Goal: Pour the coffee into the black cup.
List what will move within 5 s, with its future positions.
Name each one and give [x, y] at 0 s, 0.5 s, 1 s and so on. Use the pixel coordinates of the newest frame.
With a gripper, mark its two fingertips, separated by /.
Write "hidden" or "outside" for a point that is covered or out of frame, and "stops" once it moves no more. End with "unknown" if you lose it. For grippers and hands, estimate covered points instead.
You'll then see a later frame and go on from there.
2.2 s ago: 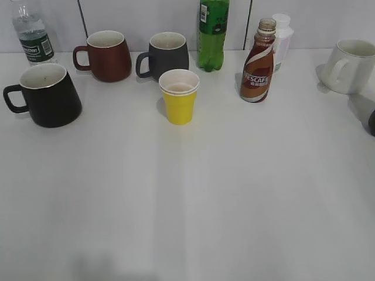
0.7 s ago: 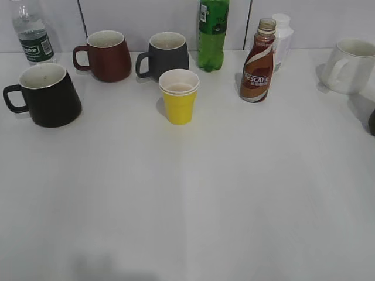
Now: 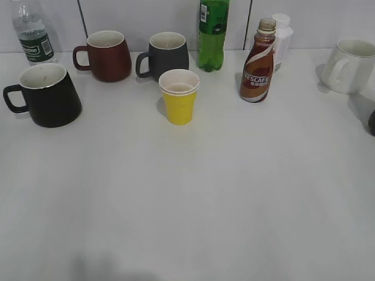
robot's left gripper: outside outside outside outside outside outside/[6, 112] outside/[14, 100] outside/[19, 103] outside/[14, 99] outside/[20, 93] [3, 92]/[25, 92]

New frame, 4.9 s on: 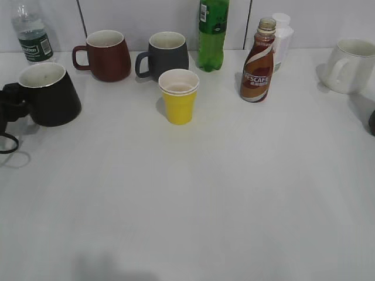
black mug: [49, 94] [48, 94] [47, 94] [49, 93] [52, 92] [55, 78] [78, 71] [102, 83] [107, 91] [110, 97] [110, 98]
robot's left gripper: [1, 92]/[23, 91] [4, 94]/[26, 94] [3, 93]/[24, 94] [6, 89]/[26, 91] [26, 82]/[32, 83] [32, 68]/[34, 69] [65, 51]/[67, 52] [99, 70]/[101, 71] [101, 70]/[103, 71] [103, 72]/[105, 73] [103, 73]/[105, 74]

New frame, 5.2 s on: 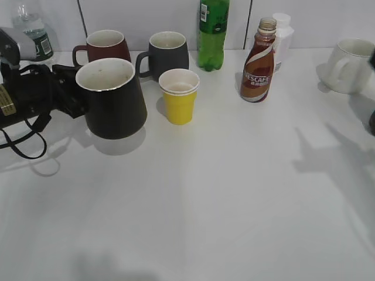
black mug: [110, 98] [110, 98] [110, 98] [110, 98] [110, 98] [110, 98] [122, 109] [141, 125] [189, 122] [232, 110] [235, 112]
brown Nescafe coffee bottle: [258, 64] [258, 64] [258, 64] [258, 64] [258, 64] [258, 63] [262, 65] [268, 68] [281, 49] [292, 30] [295, 30]
robot's left gripper: [103, 73]/[105, 74] [104, 73]/[105, 74] [104, 73]/[105, 74] [104, 73]/[105, 74] [104, 73]/[105, 74] [103, 72]/[105, 74] [106, 76]/[108, 78] [144, 95]/[145, 96] [193, 79]/[194, 81] [229, 72]/[231, 74] [234, 74]/[236, 76]
robot's right gripper: [373, 57]/outside [285, 94]/[315, 82] [258, 92]/[285, 80] [254, 89]/[281, 82] [242, 81]/[267, 73] [236, 76]/[255, 70] [235, 76]/[254, 71] [243, 88]/[264, 78] [255, 63]/[276, 37] [267, 54]/[285, 18] [271, 55]/[282, 16]

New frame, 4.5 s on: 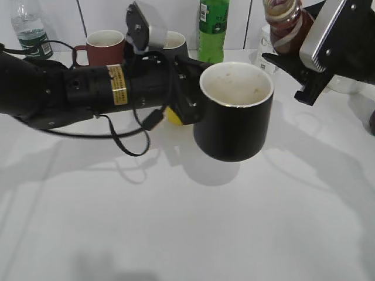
black mug: [231, 110] [235, 112] [238, 113] [239, 114] [239, 114] [238, 122] stops
brown Nescafe coffee bottle: [292, 30] [295, 30] [297, 29] [297, 28] [297, 27] [297, 26] [297, 26] stops
robot's left gripper: [229, 73]/[231, 75] [234, 74]/[236, 76] [233, 78]/[234, 80] [232, 78]/[234, 80] [232, 79]/[234, 81] [234, 85]/[235, 87] stops
robot's right gripper: [267, 53]/[285, 18] [271, 55]/[283, 17] [277, 45]/[286, 6] [276, 34]/outside [277, 34]/outside [279, 31]/outside [279, 31]/outside [280, 29]/outside stops

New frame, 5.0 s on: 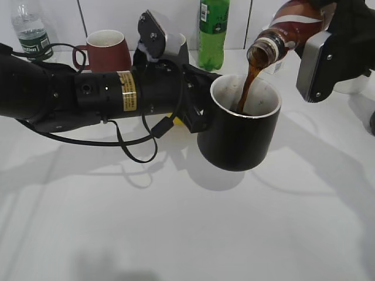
black mug: [237, 121] [238, 121] [238, 121] [238, 120] [238, 113] [232, 107] [186, 85] [107, 60] [82, 66] [57, 72] [43, 77]
brown Nescafe coffee bottle: [297, 23] [298, 21] [298, 20] [298, 18] [299, 17] [303, 16] [309, 5] [314, 5] [316, 5] [318, 6] [319, 7]
robot's left gripper: [233, 84]/[235, 86] [234, 83]/[235, 85] [234, 83]/[235, 85] [234, 83]/[235, 85] [232, 78]/[234, 79] [229, 71]/[230, 73] [177, 55]/[178, 56] [87, 27]/[89, 28] [36, 24]/[38, 24] [17, 40]/[19, 40] [25, 66]/[27, 66]
robot's right gripper: [282, 27]/outside [284, 22]/outside [283, 18]/outside [284, 17]/outside [280, 20]/outside [273, 23]/outside [270, 20]/[299, 0] [283, 15]/[312, 5] [288, 10]/[318, 3] [288, 10]/[318, 3] [285, 19]/[314, 12]

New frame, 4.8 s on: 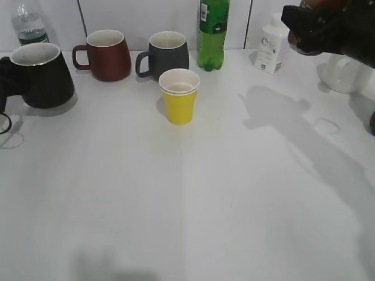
black mug: [42, 76] [45, 78] [49, 81] [53, 83] stops
brown Nescafe coffee bottle: [319, 6] [319, 8] [318, 9] [318, 11] [306, 38] [281, 52] [270, 67] [270, 70] [269, 71] stops
robot's left gripper: [20, 60]/[22, 60] [27, 69]/[29, 69] [26, 68]/[33, 69] [21, 76]/[32, 77] [4, 81]/[17, 81] [24, 79]/[35, 82] [27, 80]/[38, 82] [30, 80]/[41, 83] [32, 88]/[48, 92] [31, 82]/[53, 85] [26, 80]/[54, 79]
robot's right gripper: [287, 14]/[316, 7] [285, 18]/[314, 11] [285, 18]/[314, 11] [285, 18]/[314, 11] [273, 51]/[299, 44] [254, 69]/[276, 60] [246, 84]/[266, 76] [244, 85]/[270, 76] [254, 96]/[281, 89] [278, 101]/[310, 93] [321, 83]/[357, 78]

